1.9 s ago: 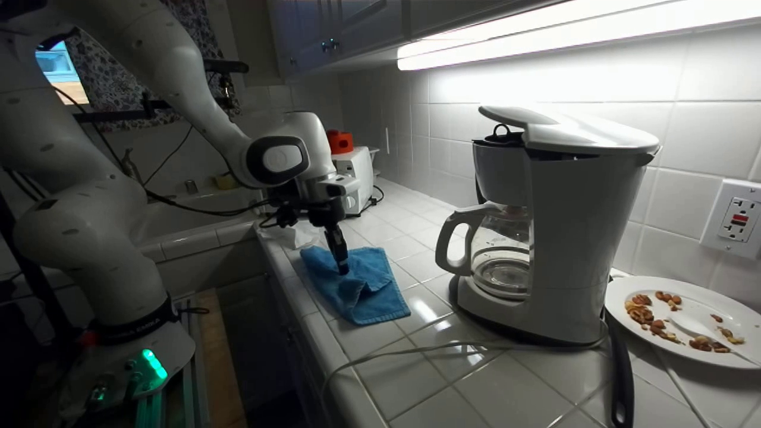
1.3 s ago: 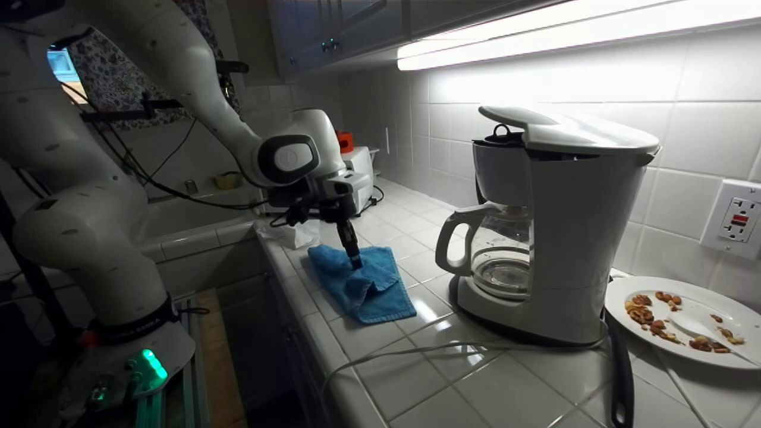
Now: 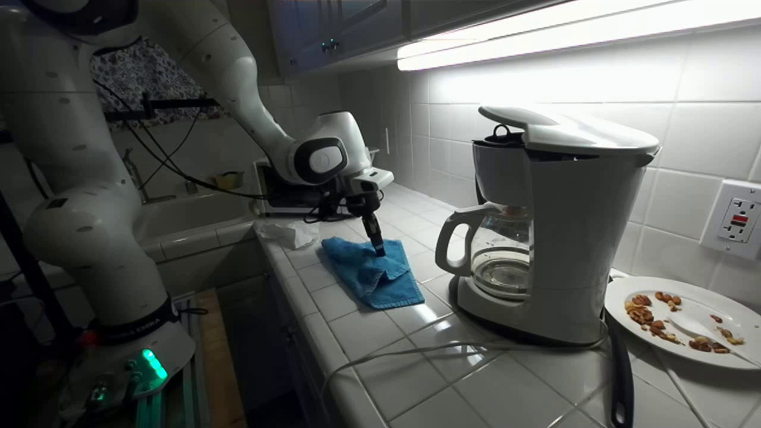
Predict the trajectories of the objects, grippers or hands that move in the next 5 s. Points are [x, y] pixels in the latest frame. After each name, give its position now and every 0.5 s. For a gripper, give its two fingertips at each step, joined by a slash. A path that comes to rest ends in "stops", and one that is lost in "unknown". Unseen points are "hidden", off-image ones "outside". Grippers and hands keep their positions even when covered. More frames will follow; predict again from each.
gripper: [382, 255]/[381, 254] [387, 240]/[382, 234] [378, 250]/[376, 247] [376, 269]/[370, 262] [379, 274]/[374, 268] [384, 270]/[377, 261] [387, 285]/[380, 267] [387, 286]/[381, 271] [387, 268]/[386, 265] [382, 261]/[376, 252] [377, 254]/[376, 251]

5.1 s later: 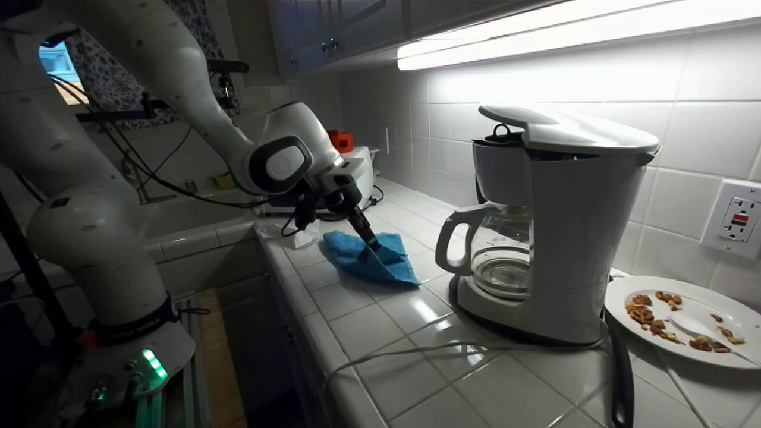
blue towel: [371, 258] [367, 256] [362, 253] [354, 253] [346, 257] stops
gripper: [377, 248]/[376, 247] [370, 228]/[369, 227] [359, 227]/[358, 226] [337, 228]/[336, 227] [323, 234]/[319, 231] [330, 246]/[316, 237] [343, 262]/[326, 246] [335, 270]/[328, 248] [342, 271]/[338, 248] [347, 269]/[345, 252] [349, 263]/[348, 260]

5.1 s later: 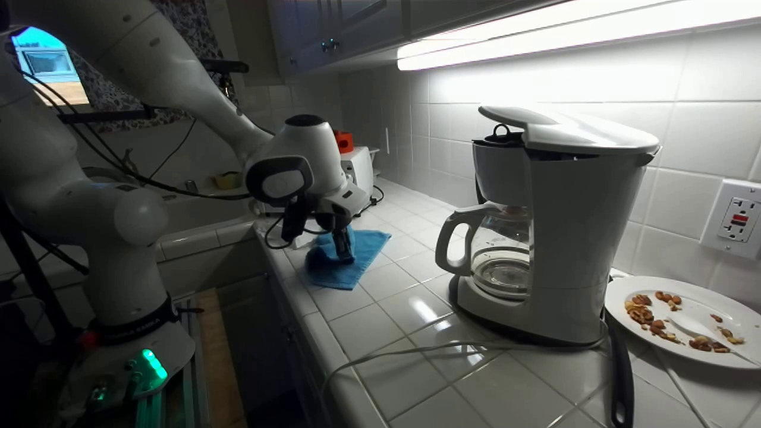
blue towel: [344, 256] [344, 254] [343, 252] [340, 251] [333, 253] [326, 255] [323, 257] [323, 258] [323, 258] [324, 259] [329, 266]
gripper: [349, 262]/[349, 260] [352, 251]/[352, 250] [346, 219]/[345, 218] [312, 220]/[311, 219] [284, 218]/[283, 216] [278, 231]/[276, 228] [307, 238]/[294, 227] [326, 244]/[312, 231] [326, 254]/[322, 249] [325, 256]/[325, 256] [329, 265]/[329, 264]

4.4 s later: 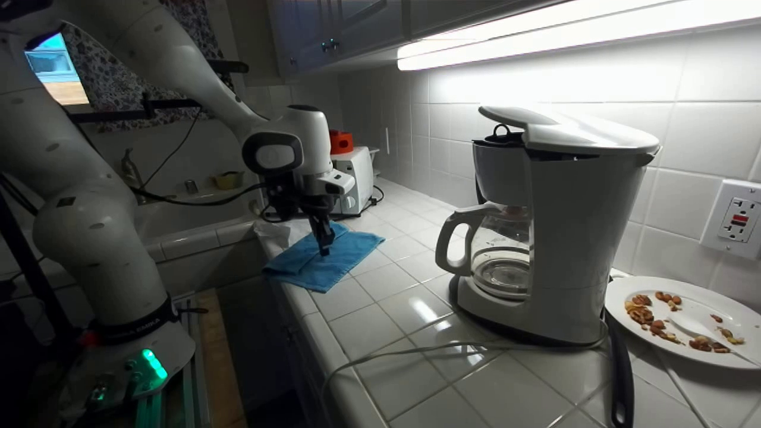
blue towel: [323, 258] [328, 264] [333, 271] [336, 277] stops
gripper: [325, 255]/[325, 255] [327, 263]/[327, 263] [334, 273]/[334, 273] [340, 289]/[340, 288] [344, 285]/[344, 283] [316, 261]/[317, 247] [313, 262]/[310, 241] [331, 264]/[326, 239] [332, 277]/[323, 249] [332, 282]/[320, 254] [333, 281]/[321, 255]

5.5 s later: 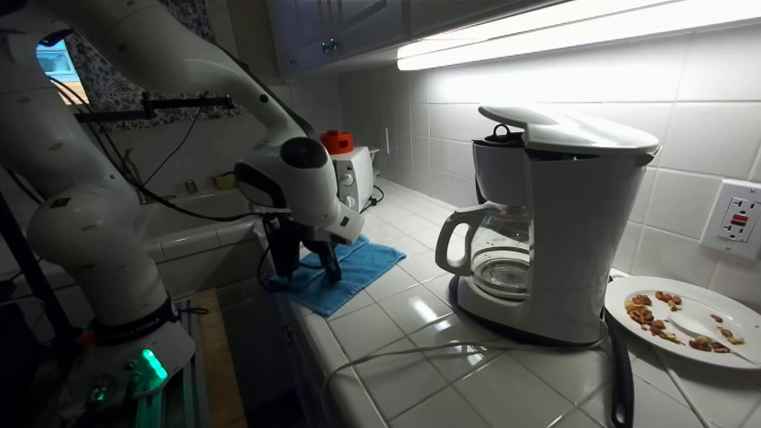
gripper: [331, 277]/[326, 266] [331, 274]/[330, 271] [334, 276]/[332, 270] [335, 275]/[332, 268] [335, 267]/[334, 267] [336, 257]/[336, 256] [319, 231]/[319, 230] [297, 227]/[296, 227] [287, 232]/[287, 231] [291, 239]/[281, 229] [308, 226]/[288, 214]

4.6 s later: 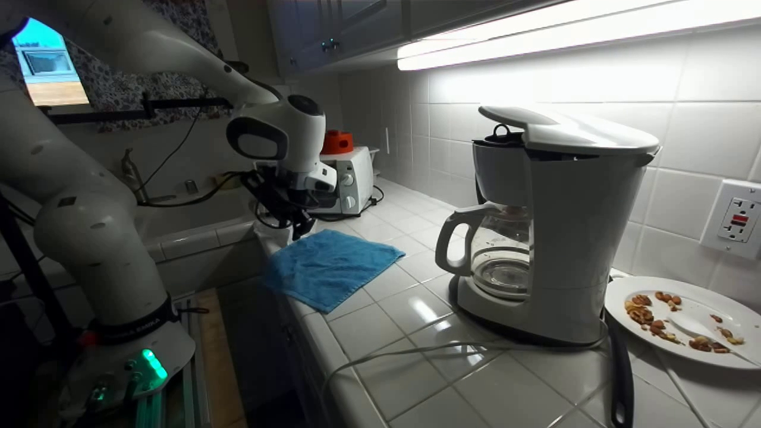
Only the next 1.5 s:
gripper: [295, 239]/[283, 227] [310, 220]/[290, 209] [304, 202]/[288, 197] [299, 191]/[285, 187]

